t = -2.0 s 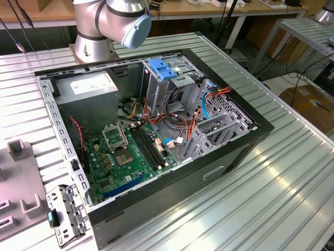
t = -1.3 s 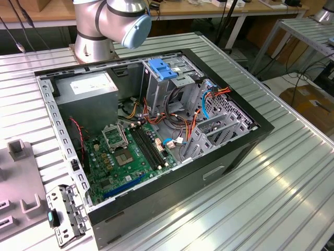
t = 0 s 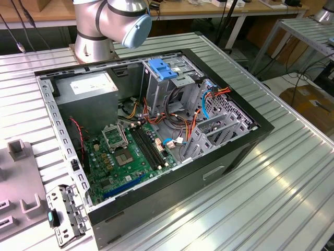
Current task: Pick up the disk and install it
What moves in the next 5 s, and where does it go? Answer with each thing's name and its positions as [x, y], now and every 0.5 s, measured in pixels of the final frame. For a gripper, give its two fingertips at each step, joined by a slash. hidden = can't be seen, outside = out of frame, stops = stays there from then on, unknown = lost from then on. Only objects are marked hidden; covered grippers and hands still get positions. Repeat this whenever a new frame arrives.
hard disk in blue caddy: hidden hidden hidden [3, 74] [7, 68] [12, 62] [17, 55] [22, 49] [29, 49] [37, 48] [45, 46]
gripper: outside outside outside outside outside outside outside outside outside [3, 20]/[6, 30] [15, 20]/[19, 29]

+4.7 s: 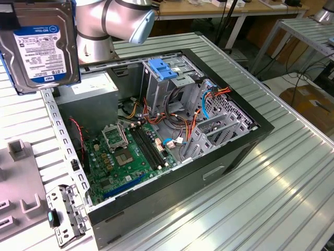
hard disk in blue caddy: [40, 47] [48, 46] [56, 45] [63, 45] [71, 45] [78, 44] [83, 44] [83, 44] [85, 44] [88, 43] [91, 43]
gripper: [8, 20]/[11, 30] [22, 19]/[26, 29] [33, 19]/[37, 28] [45, 18]/[49, 27] [56, 18]/[61, 27] [61, 18]/[67, 27] [63, 18]/[68, 27] [63, 18]/[68, 27] [63, 18]/[68, 27] [67, 18]/[73, 27] [71, 18]/[77, 27]

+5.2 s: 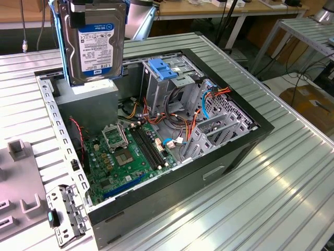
hard disk in blue caddy: [93, 43] [95, 44] [96, 44] [96, 44] [96, 44] [98, 47] [101, 50] [102, 51] [102, 51] [103, 52] [104, 54]
gripper: [72, 18]/[78, 27] [75, 19]/[80, 27] [76, 19]/[81, 28] [76, 19]/[82, 28] [76, 19]/[82, 28] [77, 21]/[83, 29] [81, 26]/[87, 35] [81, 26]/[87, 35] [81, 26]/[87, 35] [81, 27]/[88, 36] [82, 28]/[88, 38]

